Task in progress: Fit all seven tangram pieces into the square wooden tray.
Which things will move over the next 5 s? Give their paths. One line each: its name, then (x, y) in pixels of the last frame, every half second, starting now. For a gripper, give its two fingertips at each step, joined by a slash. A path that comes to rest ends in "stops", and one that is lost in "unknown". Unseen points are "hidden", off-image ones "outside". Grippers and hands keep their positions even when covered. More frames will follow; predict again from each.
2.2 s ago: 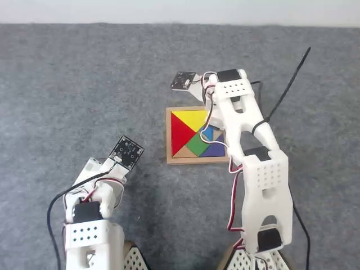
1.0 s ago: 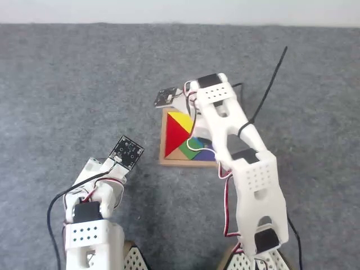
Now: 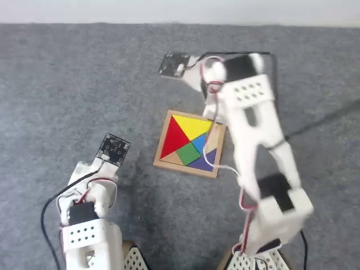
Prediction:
orange parallelogram piece: hidden hidden hidden hidden (170, 182) (150, 165) (143, 165) hidden hidden hidden hidden
left gripper: (97, 181)/(103, 183) (96, 182)/(102, 184) (96, 182)/(102, 184) (96, 182)/(102, 184) (96, 182)/(102, 184) (96, 182)/(102, 184) (92, 184)/(98, 186) (69, 192)/(75, 192) (43, 201)/(49, 199) (45, 200)/(51, 199) (46, 200)/(52, 198)
right gripper: (220, 121)/(225, 116) (230, 157)/(235, 153) (238, 165)/(244, 161) (247, 166)/(252, 163) (255, 167)/(261, 166) (242, 167)/(248, 165) (193, 170)/(200, 162) (154, 173)/(164, 160) (140, 172)/(150, 158) (146, 164)/(155, 152) (153, 157)/(160, 147)

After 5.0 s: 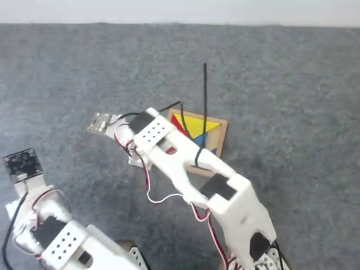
orange parallelogram piece: hidden (214, 141) (222, 144) (225, 141) (223, 140) (220, 141) (218, 142) (216, 141) (211, 139) stops
left gripper: (46, 200)/(52, 198) (47, 200)/(53, 198) (57, 197)/(64, 196) (62, 196)/(69, 196) (63, 196)/(70, 196) (63, 196)/(70, 196) (63, 196)/(70, 196) (63, 196)/(70, 196) (65, 195)/(72, 195) (77, 191)/(84, 191) (88, 186)/(95, 187)
right gripper: (153, 157)/(160, 147) (198, 143)/(210, 138) (216, 143)/(228, 140) (219, 140)/(232, 139) (217, 139)/(230, 138) (214, 140)/(227, 139) (211, 140)/(225, 139) (212, 137)/(226, 136) (218, 135)/(231, 134) (236, 154)/(246, 153) (253, 174)/(261, 172)

